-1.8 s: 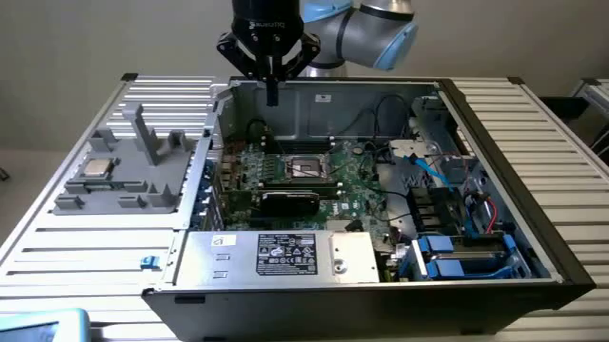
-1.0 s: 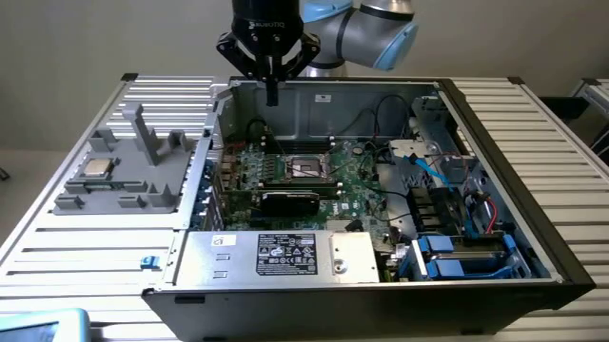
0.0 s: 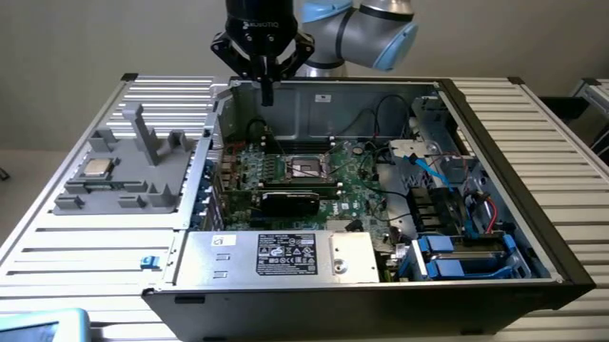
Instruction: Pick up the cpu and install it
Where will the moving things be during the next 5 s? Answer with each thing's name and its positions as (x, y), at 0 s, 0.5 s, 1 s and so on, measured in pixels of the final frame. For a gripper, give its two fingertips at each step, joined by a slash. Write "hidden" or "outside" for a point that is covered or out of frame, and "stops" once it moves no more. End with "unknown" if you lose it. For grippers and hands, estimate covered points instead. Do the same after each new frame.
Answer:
gripper: (270, 103)/(269, 103) (263, 103)/(262, 103) (248, 103)/(247, 103) (232, 103)/(231, 103) (216, 103)/(215, 103) (200, 103)/(199, 103) (184, 104)/(183, 104) (168, 104)/(167, 104) (153, 104)/(152, 104) (139, 102)/(138, 102) (125, 102)/(124, 102)

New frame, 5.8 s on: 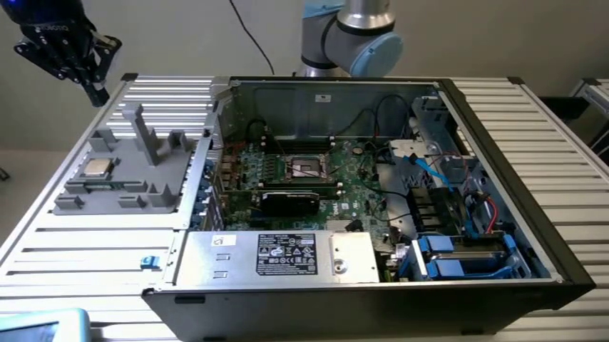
gripper: (103, 103)/(102, 103) (89, 103)/(88, 103) (77, 103)/(76, 103) (71, 100)/(70, 100) (63, 98)/(62, 98) (56, 95)/(56, 95) (60, 92)/(59, 92) stops

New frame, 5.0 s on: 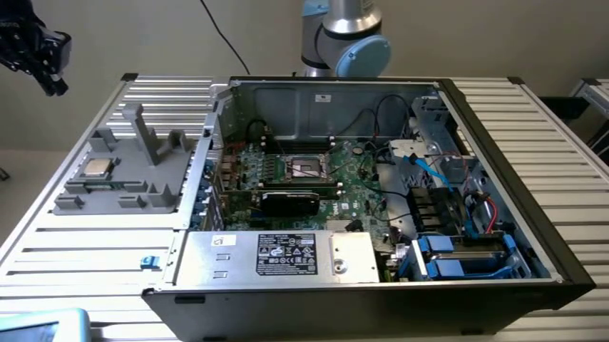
gripper: (61, 92)/(55, 92) (67, 92)/(49, 91) (72, 91)/(41, 90) (73, 92)/(36, 91) (72, 94)/(33, 93) (74, 97)/(35, 97) (77, 101)/(38, 102) (79, 105)/(40, 106) (80, 111)/(42, 111) (82, 117)/(44, 117) (85, 121)/(43, 121)

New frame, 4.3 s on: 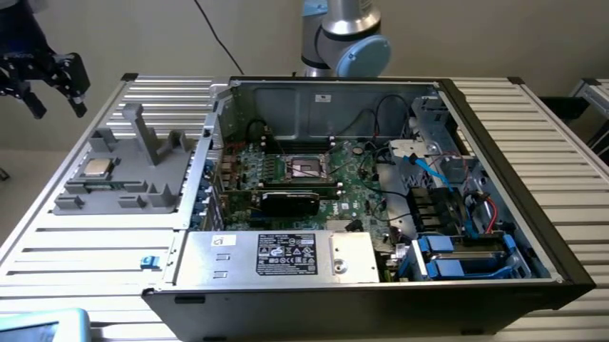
gripper: (81, 114)/(43, 115) (84, 119)/(44, 120) (86, 125)/(44, 125) (87, 130)/(46, 131) (91, 134)/(50, 135) (93, 136)/(53, 137) (94, 138)/(54, 139) (97, 142)/(58, 143) (100, 146)/(61, 146) (102, 149)/(64, 150) (105, 153)/(66, 154)

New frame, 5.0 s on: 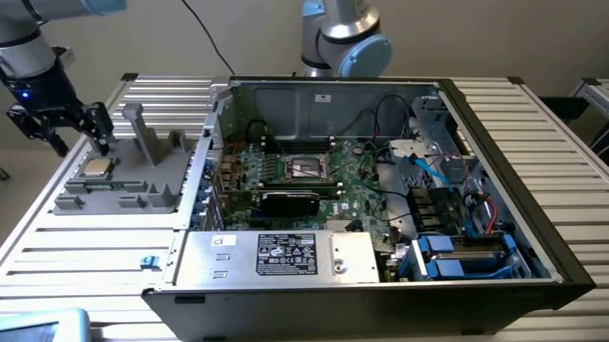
gripper: (105, 153)/(66, 154) (107, 156)/(69, 157) (109, 158)/(72, 159) (111, 161)/(74, 162) (112, 163)/(76, 164) (113, 164)/(76, 165) stops

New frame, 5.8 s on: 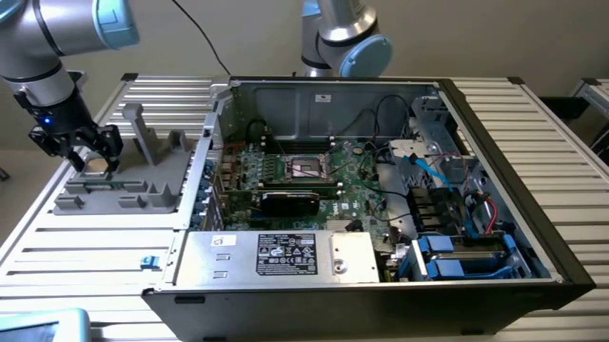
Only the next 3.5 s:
square silver CPU: (97, 167) (97, 167) (97, 167) (97, 167) (96, 165) (94, 162) (88, 154) (82, 145)
gripper: (114, 168)/(82, 168) (114, 168)/(82, 168) (113, 168)/(82, 168) (111, 169)/(84, 169) (110, 169)/(86, 169) (107, 165)/(83, 165) (103, 156)/(77, 156) (98, 148)/(72, 148)

